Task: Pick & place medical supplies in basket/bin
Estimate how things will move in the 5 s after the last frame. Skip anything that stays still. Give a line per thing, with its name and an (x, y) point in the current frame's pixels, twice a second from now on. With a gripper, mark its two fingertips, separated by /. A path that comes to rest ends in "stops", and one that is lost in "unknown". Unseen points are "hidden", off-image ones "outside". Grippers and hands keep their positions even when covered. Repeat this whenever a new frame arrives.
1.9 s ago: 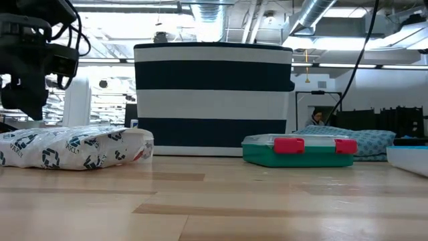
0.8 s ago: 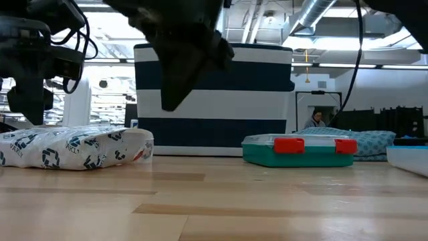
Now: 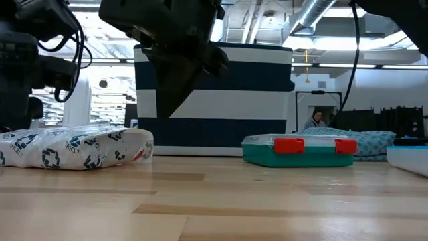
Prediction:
white printed plastic pouch: (74, 148) (75, 148) (77, 149) (67, 129) (65, 133) (68, 141) (80, 132) (95, 118) (103, 114) stops
robot's left gripper: (21, 137)/(18, 118) (17, 148)/(15, 124) (23, 154)/(21, 131) (24, 148)/(22, 141) (34, 139)/(34, 139) (47, 118)/(47, 118) (68, 89)/(68, 89) (79, 70)/(79, 70) (93, 60)/(93, 60) stops
robot's right gripper: (164, 116)/(164, 116) (158, 114)/(158, 114) (159, 115)/(159, 115) (157, 114)/(157, 114) (157, 114)/(157, 114) (179, 100)/(179, 100) (202, 45)/(202, 45) (211, 34)/(211, 34) (207, 33)/(207, 33) (198, 34)/(198, 34) (153, 70)/(153, 70)

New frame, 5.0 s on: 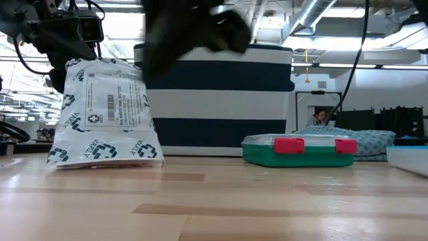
white printed plastic pouch: (106, 114) (108, 116) (108, 117) (103, 116) (97, 116) (101, 122) (104, 131) (107, 139) (110, 144) (110, 129) (110, 115)
robot's left gripper: (93, 60)/(93, 60) (89, 63)/(89, 63) (88, 63)/(88, 63) (82, 60)/(82, 60) (82, 72)/(82, 72) (80, 92)/(78, 80) (71, 119)/(70, 111) (59, 134)/(60, 131) (69, 143)/(69, 140) (74, 136)/(74, 136) (86, 87)/(86, 86)
robot's right gripper: (146, 79)/(146, 79) (124, 126)/(124, 126) (133, 169)/(133, 169) (125, 164)/(126, 164) (121, 159)/(121, 159) (109, 173)/(109, 173) (106, 173)/(106, 173) (105, 174)/(105, 174) (102, 174)/(102, 174) (102, 174)/(102, 174) (110, 174)/(110, 174)

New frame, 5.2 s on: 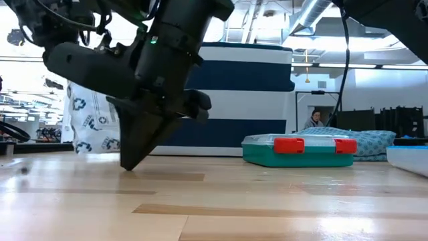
white printed plastic pouch: (110, 109) (110, 67) (115, 13) (120, 5) hidden hidden hidden hidden hidden hidden hidden
robot's left gripper: (89, 73)/(89, 73) (97, 47)/(97, 47) (110, 3)/(110, 3) outside outside outside outside outside outside outside outside
robot's right gripper: (127, 170)/(127, 170) (131, 170)/(131, 170) (130, 168)/(130, 168) (129, 167)/(129, 167) (128, 166)/(128, 166) (130, 164)/(130, 164) (136, 137)/(136, 137) (169, 6)/(169, 6) outside outside (352, 41)/(352, 41)

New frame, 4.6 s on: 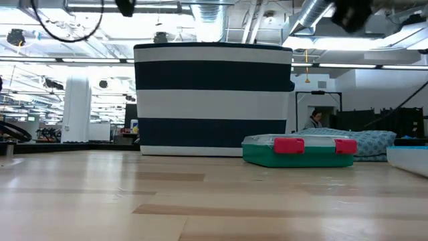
robot's left gripper: outside outside outside outside outside outside (254, 0)/(254, 0) (269, 20)/(269, 18) (291, 19)/outside outside outside
robot's right gripper: outside (358, 52)/(358, 52) outside outside outside outside outside outside outside outside outside

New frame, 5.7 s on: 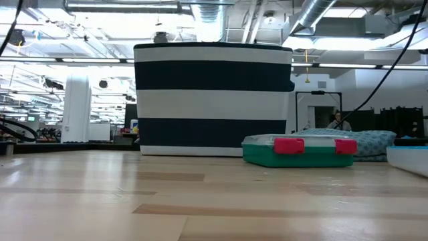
green case with red latches: (299, 151) (299, 151) (299, 151) (299, 151) (299, 151) (299, 151) (299, 151) (299, 151) (299, 151) (295, 151) (288, 151)
white plastic box with blue trim: (415, 161) (415, 161) (415, 161) (415, 161) (415, 161) (415, 161) (415, 161) (415, 161) (412, 161) (402, 162) (387, 163)

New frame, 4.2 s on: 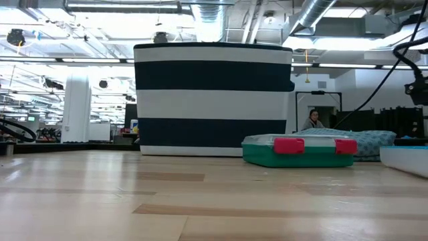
green case with red latches: (299, 151) (292, 151) (287, 151) stops
white plastic box with blue trim: (411, 161) (396, 163) (370, 162) (353, 161) (353, 161) (353, 161) (353, 161) (353, 161) (353, 161) (353, 161) (341, 161)
robot's left gripper: outside outside outside outside outside outside (161, 23)/outside (196, 67)/(198, 44) (244, 69)/(257, 32) (243, 51)/(258, 7) (178, 55)/(172, 18)
robot's right gripper: outside outside (425, 163)/(425, 163) (409, 103)/(409, 103) (366, 77)/(366, 77) (368, 82)/(368, 82) (395, 114)/(395, 114) (401, 128)/(401, 128) (406, 145)/(406, 145) (394, 167)/(394, 167) (379, 164)/(379, 164)

